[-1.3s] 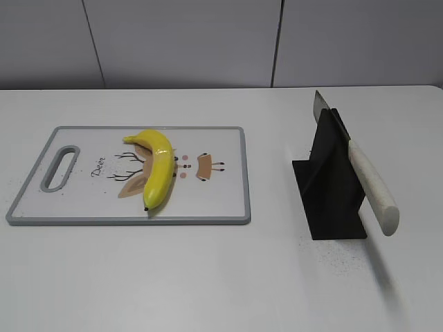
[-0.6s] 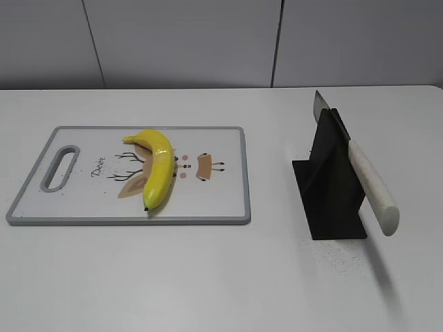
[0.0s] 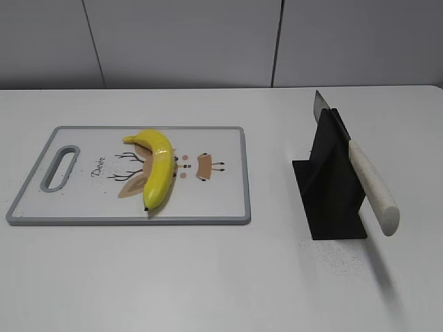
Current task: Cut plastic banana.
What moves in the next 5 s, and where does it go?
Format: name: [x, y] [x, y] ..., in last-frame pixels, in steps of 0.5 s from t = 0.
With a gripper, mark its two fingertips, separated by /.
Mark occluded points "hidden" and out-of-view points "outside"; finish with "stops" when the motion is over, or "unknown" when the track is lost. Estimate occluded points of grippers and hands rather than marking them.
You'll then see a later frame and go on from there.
white-handled kitchen knife: [358, 162] [358, 162] [358, 162] [358, 162] [358, 162] [358, 162] [359, 162] [360, 162] [365, 151] [377, 127] [375, 71]
robot's right gripper: outside outside outside outside [428, 133]/outside [351, 179]/[398, 179] [347, 193]/[383, 194] [356, 195]/[371, 196] [359, 189]/[373, 190] [375, 146]/[390, 147] [389, 88]/[403, 86]

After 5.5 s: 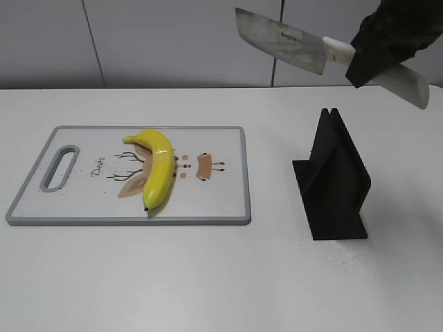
white-handled kitchen knife: [332, 57] [290, 42] [243, 62] [206, 81] [195, 97] [189, 109] [188, 114] [186, 119] [188, 133] [191, 147] [190, 137]
robot's left gripper: outside outside outside [15, 15]/[25, 50] [108, 84]/[106, 114] [116, 99]/[116, 123] [121, 110]/[121, 126] [123, 122]/[123, 123] [137, 149]/[137, 150] [143, 161]/[143, 161] [141, 156]/[141, 157]
robot's right gripper: [353, 79]/[363, 74] [324, 65]/[330, 59] [295, 70]/[299, 63] [254, 91]/[255, 83] [241, 101]/[240, 94] [233, 117]/[232, 110] [229, 118]/[228, 112] [230, 117]/[229, 111] [233, 147]/[233, 141] [235, 158]/[235, 152] [234, 150]/[234, 144]

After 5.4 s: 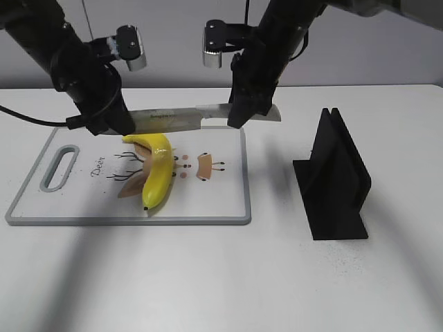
white-handled kitchen knife: [187, 118] [197, 106] [221, 66] [285, 21] [344, 69] [386, 108] [388, 108] [389, 101] [384, 112] [376, 130] [367, 147]
robot's left gripper: [133, 130]/[133, 131] [126, 81]/[128, 113] [63, 10]/[87, 45] outside/[3, 53] outside outside outside outside stops
robot's right gripper: [233, 124]/[233, 118] [242, 112]/[242, 106] [252, 77]/[256, 72] [290, 26]/[301, 24] [347, 53]/[361, 52] [393, 123]/[409, 123] [380, 115]/[395, 116] [396, 113]/[411, 113] [386, 121]/[401, 122] [375, 139]/[390, 140] [366, 171]/[380, 172]

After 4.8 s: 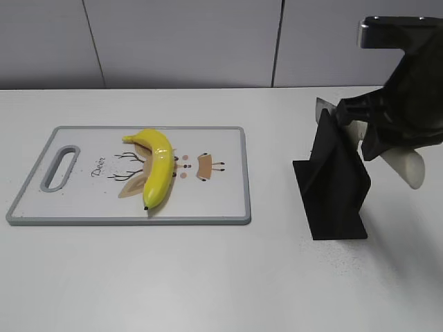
white-handled kitchen knife: [370, 141] [364, 154] [359, 164] stops
robot's right gripper: [369, 154]/[383, 154] [364, 177]/[378, 178] [347, 178]/[406, 179] [375, 141]/[438, 137] [440, 115]/outside outside outside outside stops

